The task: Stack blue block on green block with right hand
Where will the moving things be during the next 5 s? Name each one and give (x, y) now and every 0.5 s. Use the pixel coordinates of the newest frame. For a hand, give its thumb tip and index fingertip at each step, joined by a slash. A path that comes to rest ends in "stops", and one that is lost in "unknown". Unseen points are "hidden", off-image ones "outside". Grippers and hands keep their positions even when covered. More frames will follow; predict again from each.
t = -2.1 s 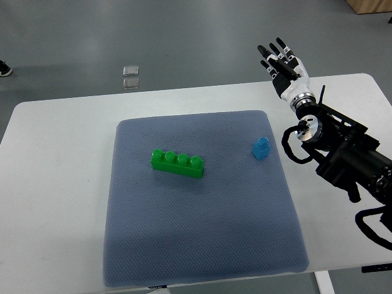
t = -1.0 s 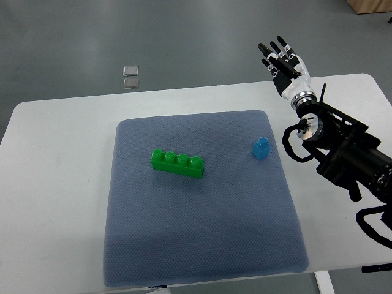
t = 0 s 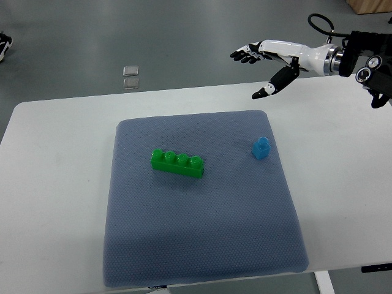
small blue block: (262, 149) (262, 149) (262, 149) (262, 149) (262, 149) (262, 149) (262, 149) (262, 149) (260, 148) (259, 145) (257, 138)
right robot hand: (252, 97)/(230, 56) (276, 135)/(240, 113) (277, 152)/(242, 130) (273, 157)/(239, 135) (269, 158)/(238, 135) (267, 155)/(240, 137) (265, 152)/(244, 140) (266, 151)/(247, 142) (264, 151)/(248, 145) (262, 149)/(248, 144) (259, 143)/(248, 138)

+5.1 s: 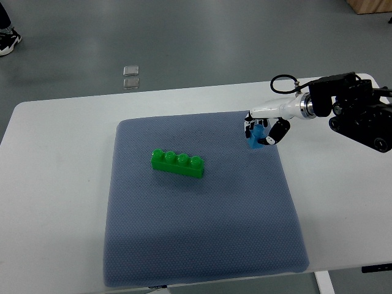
small blue block: (257, 137) (217, 134) (184, 136) (179, 151) (183, 152) stops
right robot hand: (258, 142)/(247, 137) (220, 139)/(208, 135) (188, 140)/(174, 138) (183, 155)/(170, 154) (187, 155)/(174, 154) (188, 155)/(176, 154) (187, 156)/(175, 156) (185, 158)/(172, 158) (187, 157)/(175, 157) stops

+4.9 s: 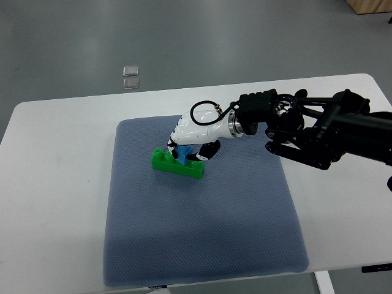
small blue block: (183, 153) (183, 155) (183, 157) (183, 159) (182, 161) (181, 163) (180, 164) (180, 162) (182, 158) stops
right robot hand: (187, 157)/(176, 157) (187, 159)/(176, 159) (187, 161)/(176, 162) (187, 163)/(176, 164) (186, 165)/(174, 166) (184, 167)/(173, 168) (183, 168)/(171, 169) (185, 167)/(165, 165) (189, 164)/(162, 159) (194, 159)/(162, 151) (200, 148)/(164, 135)

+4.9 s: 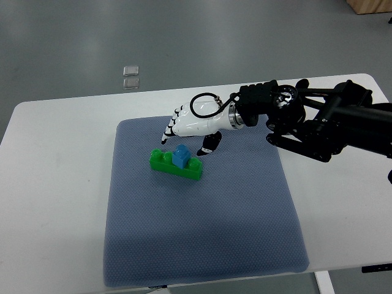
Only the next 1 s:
right robot hand: (197, 154)/(162, 143) (211, 126)/(172, 103) (217, 94)/(206, 51)

